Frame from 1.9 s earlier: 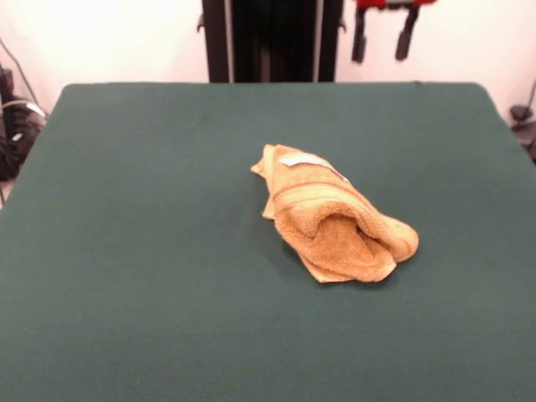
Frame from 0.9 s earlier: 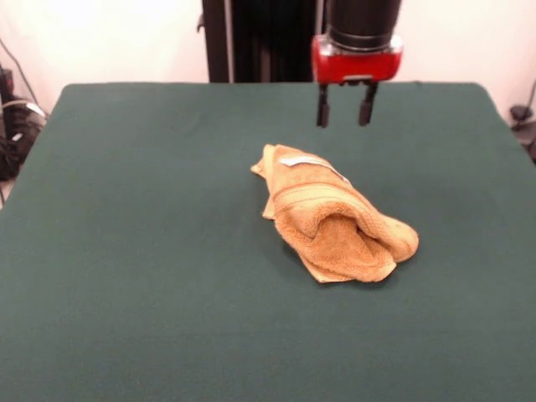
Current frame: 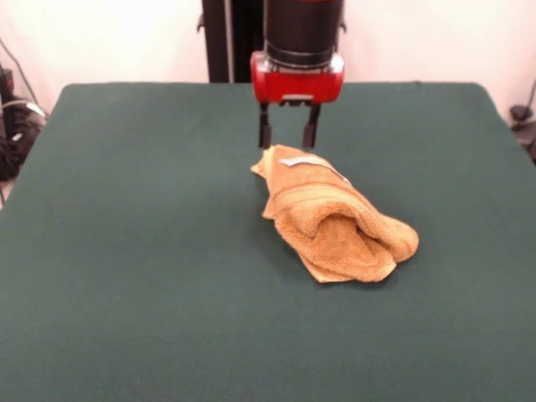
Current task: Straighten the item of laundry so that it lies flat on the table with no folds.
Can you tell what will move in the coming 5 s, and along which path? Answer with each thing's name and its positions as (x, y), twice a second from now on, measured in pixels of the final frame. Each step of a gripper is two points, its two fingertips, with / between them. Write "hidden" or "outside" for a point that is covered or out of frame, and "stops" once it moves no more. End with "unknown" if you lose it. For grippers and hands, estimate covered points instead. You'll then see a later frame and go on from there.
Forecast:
gripper: (305, 146)/(273, 145) (308, 169)/(275, 170) (301, 169)/(267, 172) (296, 160)/(262, 164) (301, 158)/(267, 163) (281, 161)/(247, 166) (269, 162)/(236, 166) (260, 162)/(229, 166) (252, 155)/(224, 161) (256, 160)/(229, 166) (254, 163)/(228, 169)

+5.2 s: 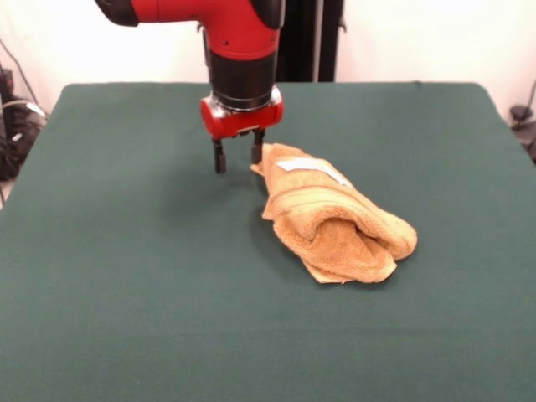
gripper: (254, 163)/(228, 170) (264, 166)/(238, 174) (263, 170)/(236, 178) (265, 171)/(238, 179) (278, 172)/(252, 181) (285, 165)/(261, 174) (287, 157)/(265, 167) (287, 161)/(264, 171) stops

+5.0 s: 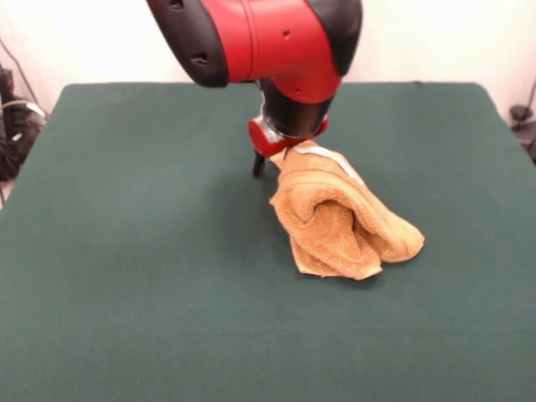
gripper: (287, 162)/(264, 172) (286, 163)/(265, 172) (273, 169)/(273, 169) (273, 169)/(273, 169) (271, 167)/(271, 167) (239, 162)/(239, 162) (201, 146)/(201, 146) (205, 140)/(205, 140) (208, 142)/(208, 142) (222, 157)/(222, 157) (222, 156)/(222, 156)

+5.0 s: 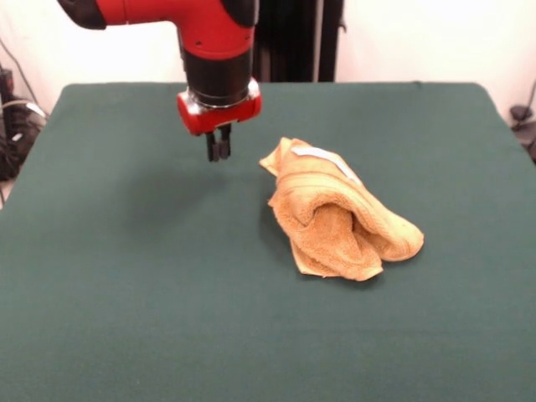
gripper: (223, 157)/(223, 157) (225, 148)/(225, 148) (239, 150)/(239, 150) (252, 146)/(226, 156) (252, 146)/(226, 156) (268, 151)/(243, 162) (278, 154)/(254, 165) stops

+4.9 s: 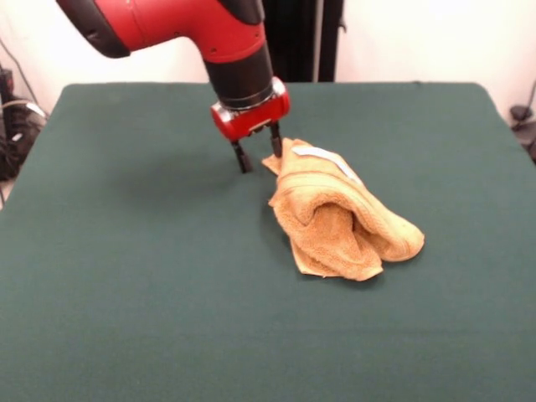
orange towel: (338, 213) (338, 213) (352, 227) (365, 243) (365, 244) (365, 243) (364, 241) (359, 232) (333, 216) (258, 169) (192, 153)
gripper: (279, 155)/(255, 167) (278, 157)/(257, 169) (306, 171)/(287, 183) (351, 183)/(332, 196) (349, 190)/(346, 192) (348, 191)/(348, 191) (342, 183)/(342, 183) (330, 157)/(330, 157) (289, 131)/(289, 131) (232, 78)/(232, 78) (150, 13)/(150, 13)

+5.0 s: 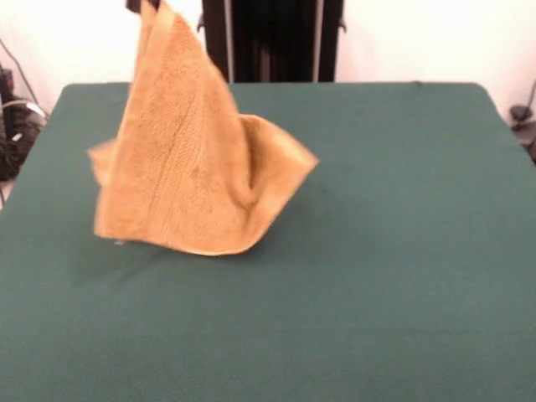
orange towel: (192, 153) (170, 125) (178, 125) (179, 126) (179, 140) (181, 161) (182, 189) (182, 211) (178, 214) (175, 219) (177, 228)
gripper: (148, 10)/(148, 10) outside outside outside (172, 12)/(172, 12) (181, 51)/(181, 51) (173, 95)/(173, 95) (151, 148)/(151, 148) (123, 187)/(123, 188) (96, 227)/(96, 227) (73, 258)/(73, 258)

